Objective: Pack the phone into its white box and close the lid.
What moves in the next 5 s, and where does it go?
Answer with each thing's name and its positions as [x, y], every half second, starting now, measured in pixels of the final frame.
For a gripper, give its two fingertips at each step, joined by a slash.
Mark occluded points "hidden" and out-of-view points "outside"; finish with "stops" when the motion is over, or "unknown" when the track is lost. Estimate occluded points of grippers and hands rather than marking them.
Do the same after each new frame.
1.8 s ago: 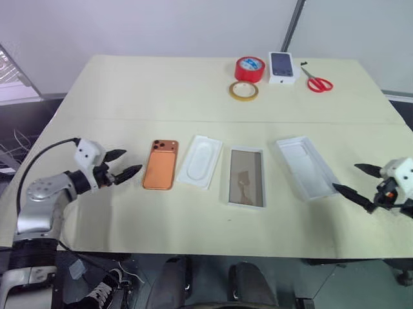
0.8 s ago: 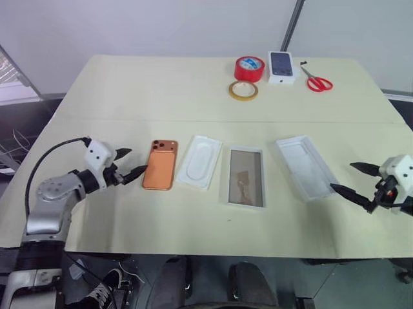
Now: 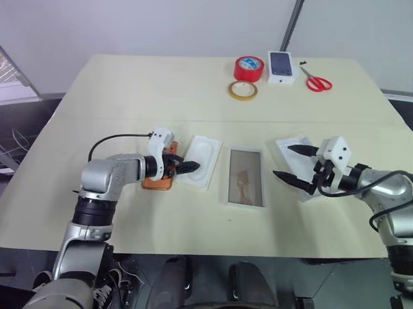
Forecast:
white insert tray: [200, 162] [203, 162] [206, 162] [207, 152] [215, 140] [224, 142] [229, 150] [230, 157] [233, 160] [234, 160] [230, 159]
white box base with brown interior: [247, 177] [247, 177] [247, 177] [247, 177] [239, 167] [233, 161] [232, 161] [232, 161] [233, 161] [234, 161] [230, 161]
left gripper: [201, 165]/[185, 160] [201, 164]/[193, 164] [200, 163]/[196, 164] [198, 154]/[195, 156] [206, 144]/[203, 146] [214, 145]/[211, 148] [217, 147]/[210, 149] [209, 141]/[195, 141] [190, 137]/[171, 135] [175, 136]/[157, 135] [161, 140]/[148, 140]
right gripper: [272, 171]/[287, 147] [271, 171]/[286, 147] [259, 189]/[270, 161] [246, 202]/[250, 188] [233, 195]/[234, 190] [249, 190]/[252, 177] [258, 182]/[262, 168] [237, 165]/[239, 159] [225, 160]/[227, 159] [228, 164]/[229, 162] [211, 149]/[213, 147]

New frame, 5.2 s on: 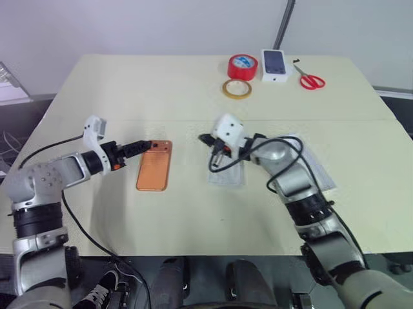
orange phone: [154, 165] [154, 165] [155, 165] [156, 165] [156, 164] [159, 162] [183, 161] [184, 156] [188, 152] [198, 150] [211, 158]
white insert tray: [227, 159] [227, 159] [227, 159] [227, 159] [227, 159] [227, 159] [227, 159] [229, 158] [227, 159] [222, 163] [219, 167]
white box base with brown interior: [227, 160] [227, 160] [227, 160] [227, 160] [227, 160] [227, 160] [227, 160] [229, 160] [227, 161] [222, 164] [219, 169]
left gripper: [153, 144]/[143, 144] [146, 160]/[139, 165] [152, 162]/[144, 167] [157, 164]/[149, 168] [161, 165]/[154, 169] [163, 165]/[157, 169] [186, 164]/[180, 169] [187, 158]/[181, 164] [191, 155]/[185, 160] [201, 154]/[195, 159] [215, 161]/[208, 165]
right gripper: [197, 138]/[199, 136] [172, 169]/[173, 166] [171, 169]/[172, 166] [171, 169]/[172, 166] [170, 169]/[172, 166] [166, 162]/[168, 158] [223, 197]/[225, 175] [223, 189]/[225, 176] [223, 189]/[224, 182] [226, 187]/[228, 180] [241, 183]/[246, 167]

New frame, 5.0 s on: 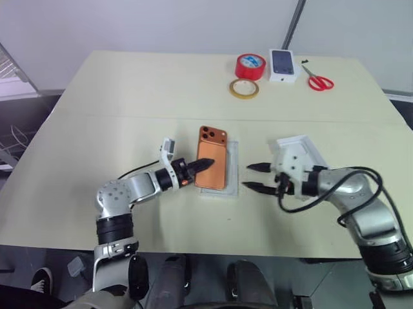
orange phone: [211, 158] [217, 160] [218, 164] [221, 166] [220, 167] [227, 168] [233, 169] [247, 172] [258, 179] stops
white insert tray: [219, 167] [219, 167] [220, 168] [219, 167] [219, 167] [226, 168] [233, 169] [247, 173] [258, 179] stops
white box base with brown interior: [219, 169] [219, 169] [219, 169] [219, 169] [219, 169] [226, 169] [233, 170] [247, 174] [258, 180] stops
left gripper: [215, 161]/[208, 165] [220, 163]/[214, 167] [222, 163]/[214, 168] [221, 162]/[210, 169] [216, 164]/[206, 169] [218, 168]/[211, 171] [219, 172]/[215, 172] [230, 179]/[228, 177] [241, 184]/[239, 182] [240, 182]/[238, 180] [235, 176]/[233, 174]
right gripper: [241, 183]/[246, 167] [249, 173]/[256, 158] [250, 172]/[257, 158] [247, 172]/[253, 158] [244, 171]/[250, 157] [248, 171]/[252, 161] [252, 171]/[254, 165] [264, 172]/[265, 170] [276, 180]/[277, 177] stops

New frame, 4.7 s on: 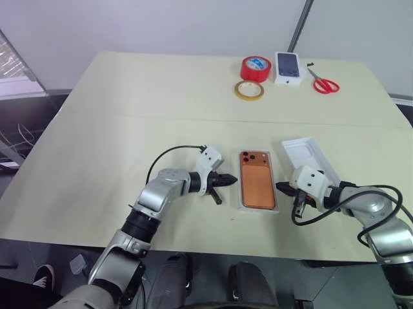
orange phone: [257, 180] [256, 179] [256, 179] [255, 179] [253, 178] [253, 178] [253, 178] [253, 178] [253, 178] [253, 178] [248, 178]
white insert tray: [257, 180] [256, 180] [256, 180] [255, 179] [253, 178] [253, 178] [253, 178] [253, 178] [253, 178] [253, 178] [248, 178]
white box base with brown interior: [257, 181] [256, 181] [256, 180] [255, 180] [253, 180] [253, 180] [253, 180] [253, 180] [253, 180] [253, 180] [248, 179]
white box lid with orange phone picture: [313, 169] [313, 169] [314, 168] [316, 167] [316, 166] [318, 166] [318, 166] [315, 165] [305, 155] [247, 130] [223, 156]
left gripper: [237, 180]/[236, 178] [233, 173]/[231, 172] [228, 166]/[226, 165] [221, 167]/[216, 159] [211, 175]/[201, 153] [200, 184]/[192, 156] [199, 188]/[192, 159] [202, 187]/[194, 158] [204, 184]/[195, 156] [208, 173]/[200, 153] [204, 159]/[201, 155]
right gripper: [276, 185]/[276, 183] [278, 176]/[279, 174] [280, 167]/[282, 165] [284, 161]/[293, 153] [282, 160]/[306, 140] [283, 174]/[306, 161] [289, 175]/[307, 169] [292, 177]/[303, 173] [288, 165]/[294, 164] [239, 140]/[244, 143] [219, 167]/[224, 170]

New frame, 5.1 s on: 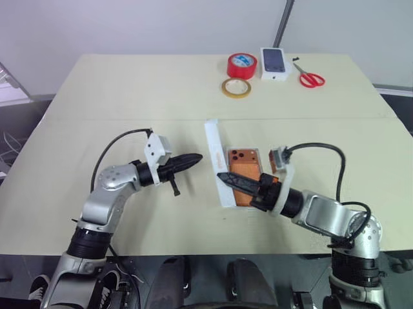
white box base with brown interior: [247, 179] [249, 179] [252, 180] [253, 180] [253, 180] [253, 180] [254, 180] [255, 180] [256, 180] hidden hidden
white box lid with orange phone picture: [220, 164] [229, 167] [239, 171] [241, 170] [237, 170] [243, 171] [255, 174] [257, 176] stops
left gripper: [203, 156]/[201, 155] [223, 160]/[221, 158] [242, 163]/[240, 161] [245, 163]/[243, 161] [230, 161]/[228, 159] [225, 161]/[223, 159] [235, 164]/[233, 163] [236, 167]/[234, 166] [236, 172]/[234, 170] [236, 173]/[234, 171] [244, 154]/[242, 153]
right gripper: [217, 174]/[223, 178] [243, 164]/[249, 168] [270, 154]/[275, 157] [282, 150]/[287, 153] [270, 158]/[273, 158] [266, 162]/[268, 160] [274, 169]/[275, 167] [276, 175]/[277, 173] [276, 179]/[277, 177] [278, 183]/[279, 181] [275, 171]/[277, 169]

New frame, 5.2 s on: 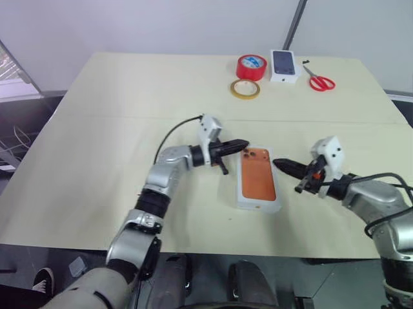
left gripper: [250, 143]/[248, 142] [261, 171]/[259, 170] [247, 161]/[245, 160] [236, 153]/[234, 152] [238, 157]/[236, 156] [238, 157]/[236, 156] [237, 159]/[236, 157] [234, 154]/[232, 153] [262, 140]/[259, 138] [257, 159]/[255, 158] [244, 155]/[237, 148]
right gripper: [272, 162]/[274, 160] [261, 193]/[263, 190] [268, 173]/[269, 171] [278, 161]/[279, 159] [276, 164]/[277, 162] [276, 164]/[277, 162] [275, 168]/[276, 166] [285, 167]/[286, 165] [268, 162]/[270, 159] [252, 191]/[254, 189] [260, 171]/[268, 162]

